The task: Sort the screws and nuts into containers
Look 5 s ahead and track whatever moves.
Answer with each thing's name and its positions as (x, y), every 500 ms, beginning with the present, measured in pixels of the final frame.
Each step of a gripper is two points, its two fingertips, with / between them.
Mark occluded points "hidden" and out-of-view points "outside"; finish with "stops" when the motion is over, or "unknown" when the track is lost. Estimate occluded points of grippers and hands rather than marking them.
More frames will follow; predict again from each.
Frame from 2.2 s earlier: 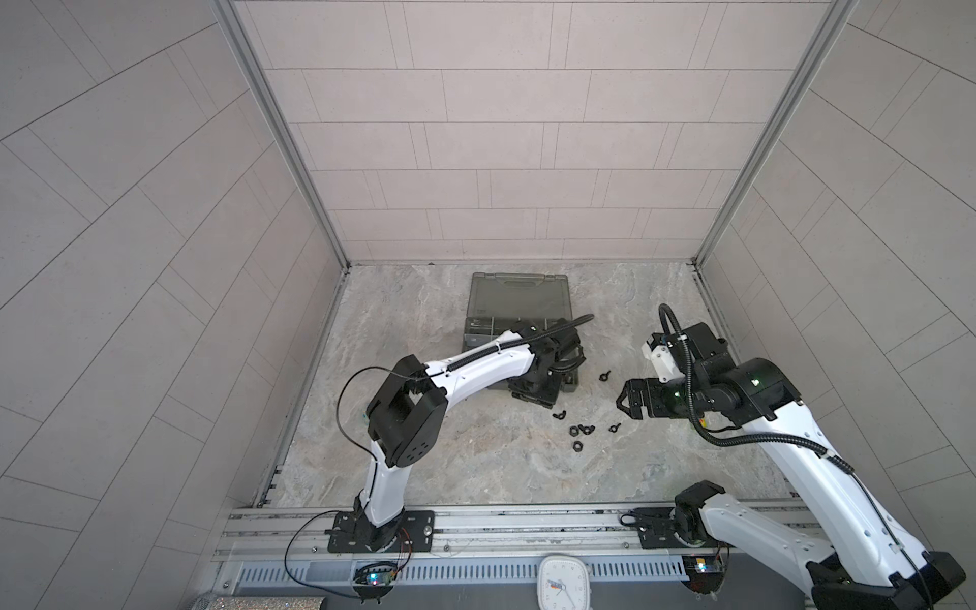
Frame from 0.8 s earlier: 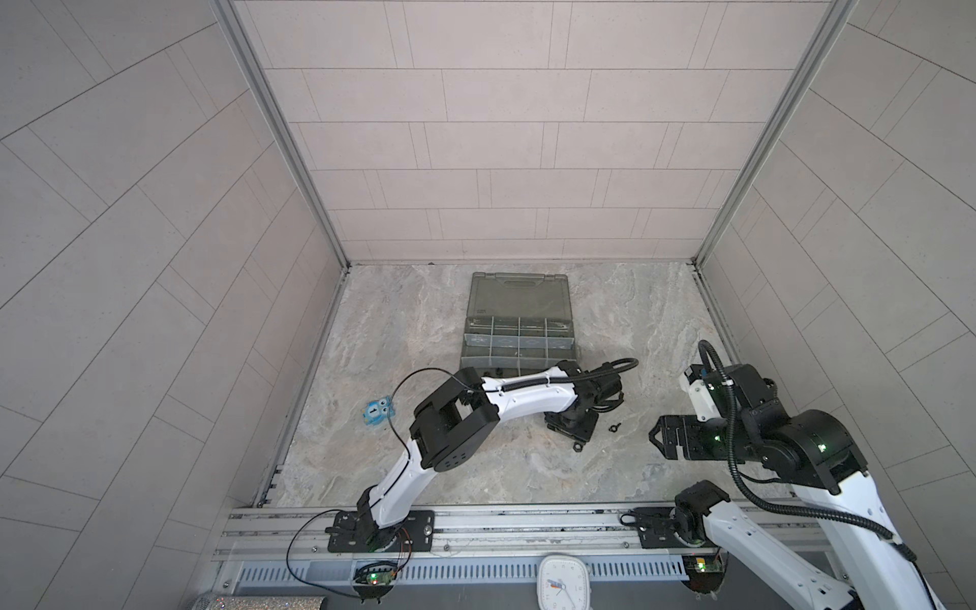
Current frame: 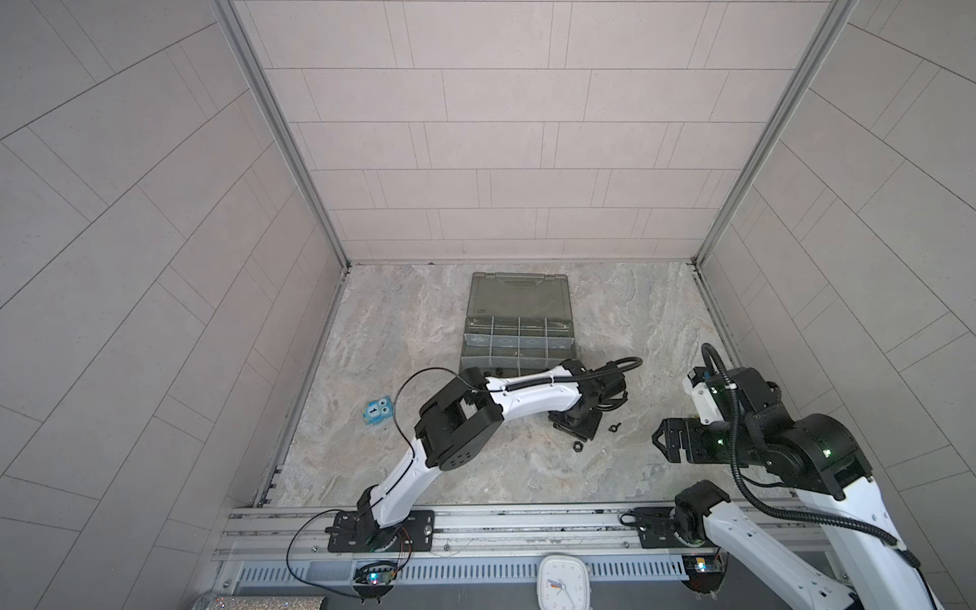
left gripper: (570, 427)/(578, 433) (570, 427)/(578, 432) (554, 410)/(562, 414) (518, 375)/(526, 378) (486, 368)/(493, 369) (482, 368)/(492, 370) (483, 368)/(494, 371) (507, 388)/(517, 392) (541, 423)/(551, 429) (567, 446)/(576, 452) (572, 442)/(583, 450)
right gripper: (653, 441)/(674, 461) (653, 441)/(674, 461) (642, 429)/(662, 447) (616, 400)/(635, 414) (577, 366)/(596, 374) (564, 357)/(581, 363) (574, 366)/(591, 373) (608, 391)/(625, 402) (634, 416)/(653, 432) (652, 437)/(672, 457) (658, 441)/(678, 461)

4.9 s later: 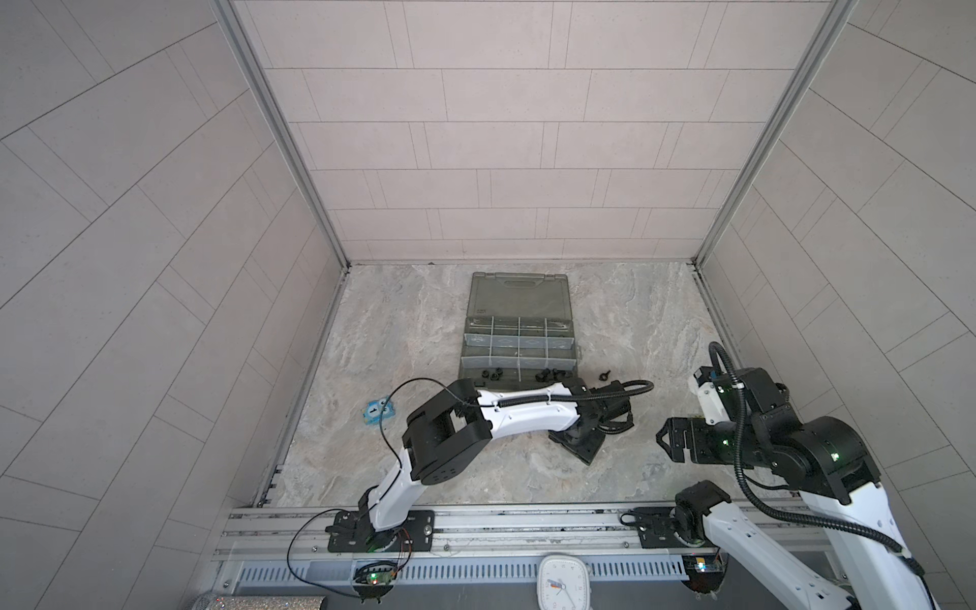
left gripper: (572, 442)/(583, 450) (573, 442)/(583, 448) (574, 442)/(582, 448) (572, 440)/(579, 446) (552, 408)/(560, 414) (513, 368)/(521, 372) (485, 370)/(493, 373) (475, 369)/(484, 372) (473, 368)/(485, 371) (517, 317)/(512, 340) (524, 317)/(517, 342)
right gripper: (657, 441)/(677, 461) (662, 444)/(682, 465) (662, 444)/(682, 465) (659, 443)/(679, 465) (642, 426)/(661, 443) (615, 391)/(631, 401) (599, 375)/(616, 381) (598, 370)/(613, 376) (605, 366)/(618, 374) stops

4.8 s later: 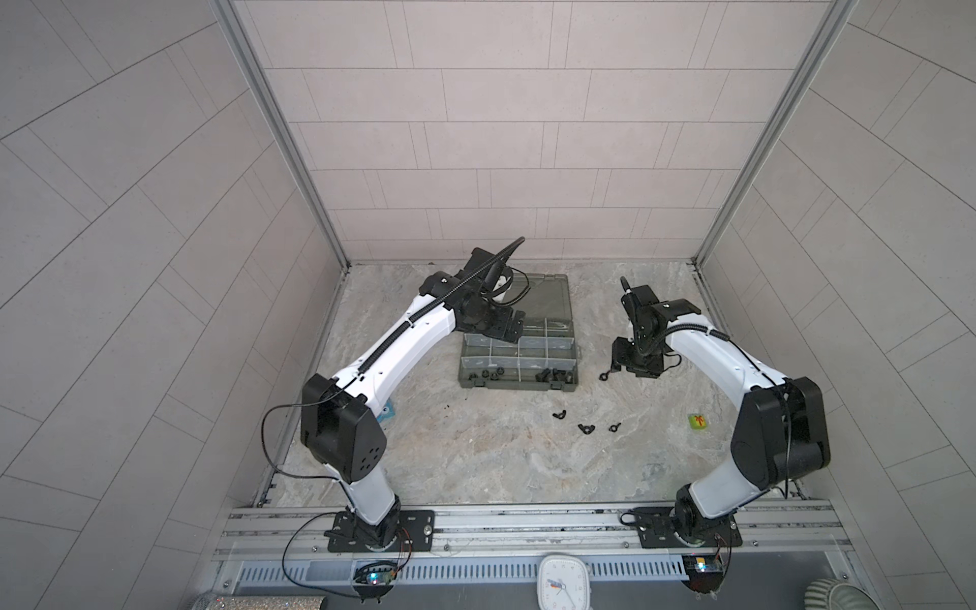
black eye bolt: (604, 375) (604, 375) (604, 375) (604, 375) (604, 375) (604, 375) (603, 362) (589, 342) (573, 345) (561, 350) (560, 352)
left gripper: (523, 316)/(517, 342) (526, 318)/(517, 343) (527, 323)/(517, 346) (528, 329)/(517, 349) (529, 334)/(517, 352) (527, 337)/(515, 355) (526, 339)/(514, 355) (526, 335)/(514, 352) (524, 339)/(511, 356) (521, 342)/(509, 358) (523, 350)/(512, 367)
right gripper: (612, 366)/(621, 371) (602, 366)/(611, 371) (599, 368)/(609, 372) (599, 371)/(609, 375) (599, 374)/(610, 377) (600, 374)/(609, 377) (600, 360)/(607, 363) (586, 340)/(593, 343) (570, 343)/(578, 346) (557, 343)/(566, 347) (575, 347)/(584, 352)

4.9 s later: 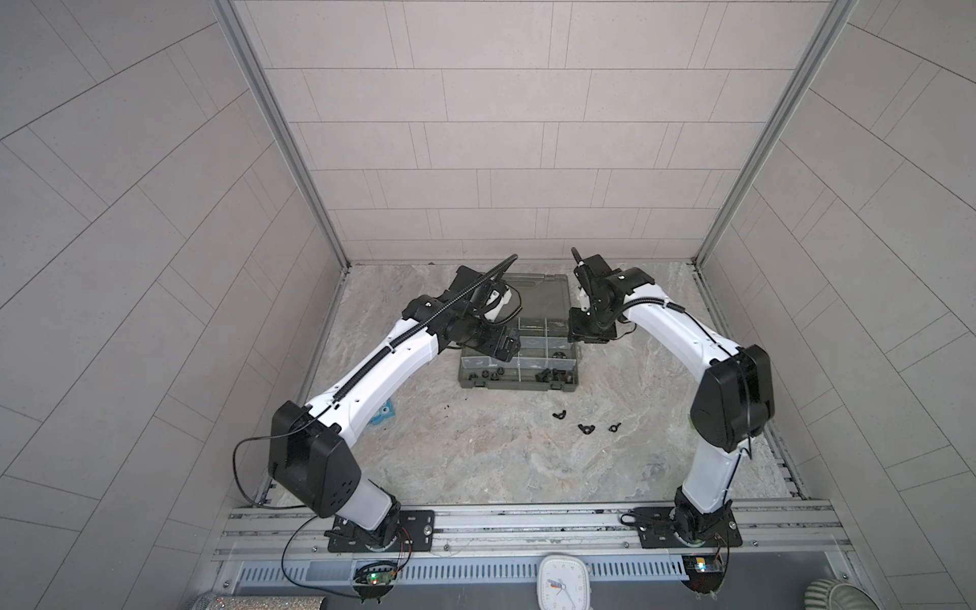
small black eye bolt: (615, 427) (615, 427) (615, 427) (615, 427) (615, 427) (615, 427) (615, 427) (613, 425) (611, 418) (606, 395) (588, 366)
left gripper: (518, 345)/(508, 361) (541, 373)/(528, 390) (557, 397)/(540, 414) (552, 399)/(534, 417) (549, 401)/(531, 420) (546, 403)/(528, 423) (544, 404)/(525, 424) (543, 404)/(524, 424) (543, 402)/(523, 423) (541, 395)/(525, 416) (530, 376)/(518, 394)
right gripper: (569, 337)/(578, 342) (599, 389)/(608, 394) (618, 423)/(627, 427) (610, 417)/(620, 423) (607, 417)/(618, 423) (608, 421)/(618, 427) (610, 425)/(618, 429) (610, 423)/(616, 426) (608, 417)/(614, 420) (603, 394)/(609, 397) (585, 365)/(592, 368)

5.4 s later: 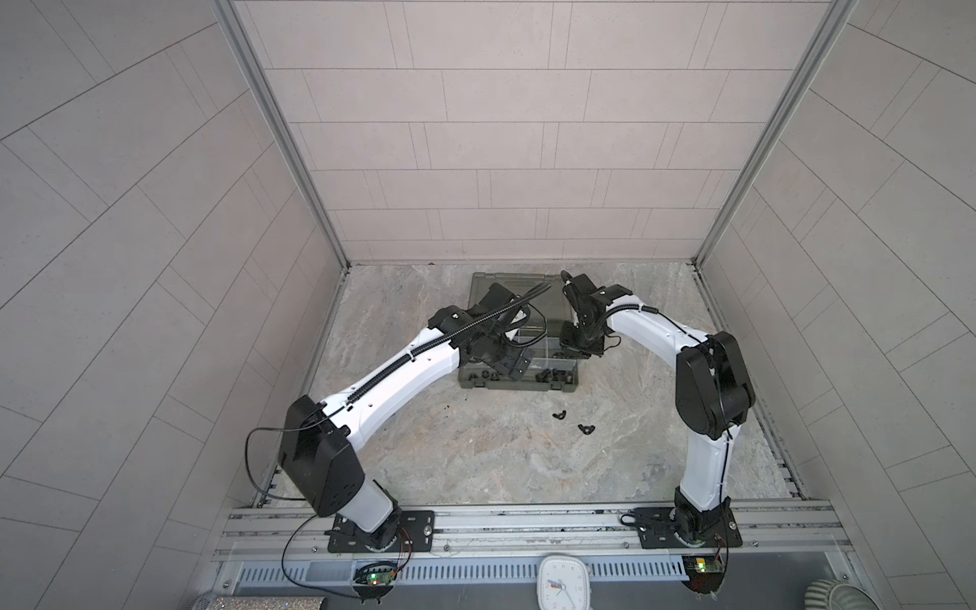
left gripper: (528, 363)/(517, 380) (520, 352)/(508, 371) (527, 351)/(515, 371) (536, 371)/(524, 390) (540, 394)/(527, 415) (535, 394)/(523, 416) (530, 395)/(519, 416) (526, 394)/(516, 415) stops
right gripper: (564, 346)/(570, 349) (554, 345)/(563, 348) (567, 346)/(576, 350) (595, 396)/(603, 399) (595, 420)/(604, 421) (589, 422)/(598, 423) (582, 425)/(593, 425) stops

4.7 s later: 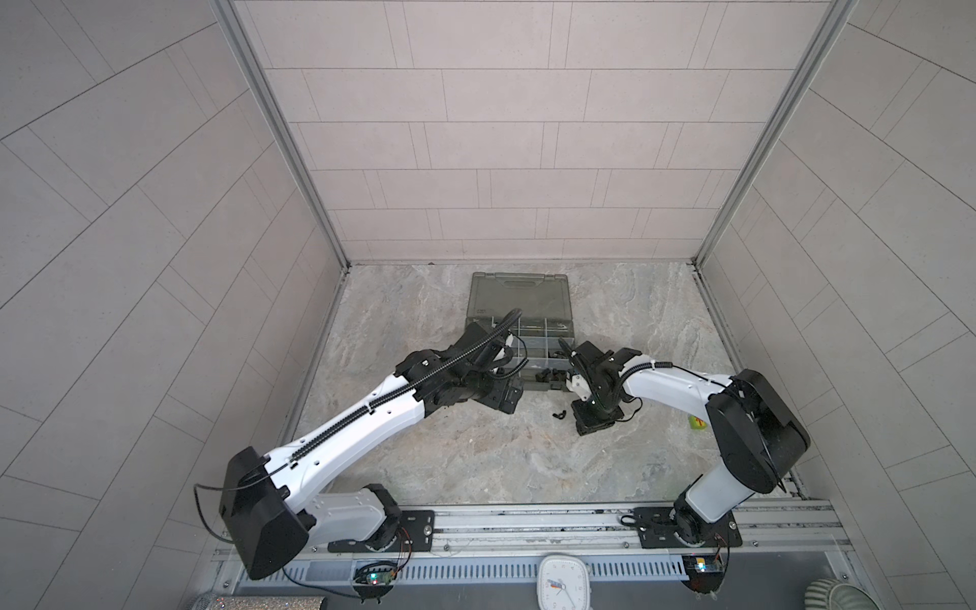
black wing nut: (586, 429) (581, 427) (578, 427) (575, 401) (572, 375) (563, 356) (560, 345) hidden hidden (558, 332) hidden
left gripper: (523, 392)/(511, 413) (520, 389)/(509, 410) (517, 386)/(508, 406) (522, 372)/(512, 391) (527, 358)/(517, 376) (536, 340)/(524, 357) (531, 326)/(521, 346) (529, 331)/(518, 351) (515, 359)/(503, 379) (502, 382)/(489, 404) (499, 389)/(483, 413)
right gripper: (580, 432)/(589, 430) (576, 429)/(584, 427) (573, 427)/(581, 425) (570, 401)/(578, 399) (567, 375)/(575, 373) (559, 356)/(567, 355) (554, 345)/(563, 345) (566, 349)/(575, 349) (569, 382)/(579, 382) (563, 404)/(574, 405) (554, 405)/(565, 407)

